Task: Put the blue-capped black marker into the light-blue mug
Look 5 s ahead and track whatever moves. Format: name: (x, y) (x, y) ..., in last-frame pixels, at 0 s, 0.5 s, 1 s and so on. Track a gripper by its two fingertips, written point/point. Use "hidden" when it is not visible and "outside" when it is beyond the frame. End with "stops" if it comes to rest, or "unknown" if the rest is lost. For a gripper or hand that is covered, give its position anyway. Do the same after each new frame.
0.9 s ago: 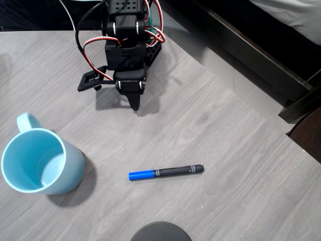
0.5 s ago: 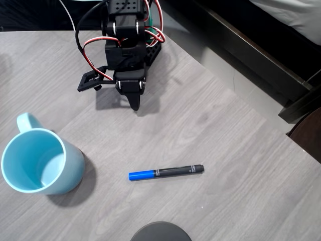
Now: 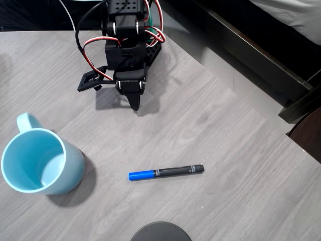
gripper: (136, 109)/(136, 109) (136, 109)/(136, 109) (136, 109)/(136, 109) (136, 109)/(136, 109) (143, 108)/(143, 108) (152, 117)/(152, 117) (163, 159)/(163, 159) (175, 168)/(177, 178) (176, 164)/(178, 175) (176, 169)/(176, 174) (173, 175)/(173, 180)

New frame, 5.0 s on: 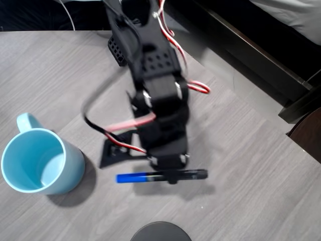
blue-capped black marker: (162, 176) (70, 167) (51, 181) (45, 176) (27, 163) (46, 168) stops
gripper: (173, 175)/(173, 180) (81, 175)/(74, 178) (55, 185)/(47, 186) (50, 184)/(42, 184) (52, 181)/(33, 180) (146, 146)/(146, 146) (152, 120)/(152, 120) (138, 123)/(138, 123) (135, 115)/(135, 115) (131, 110)/(131, 110) (136, 110)/(136, 110)

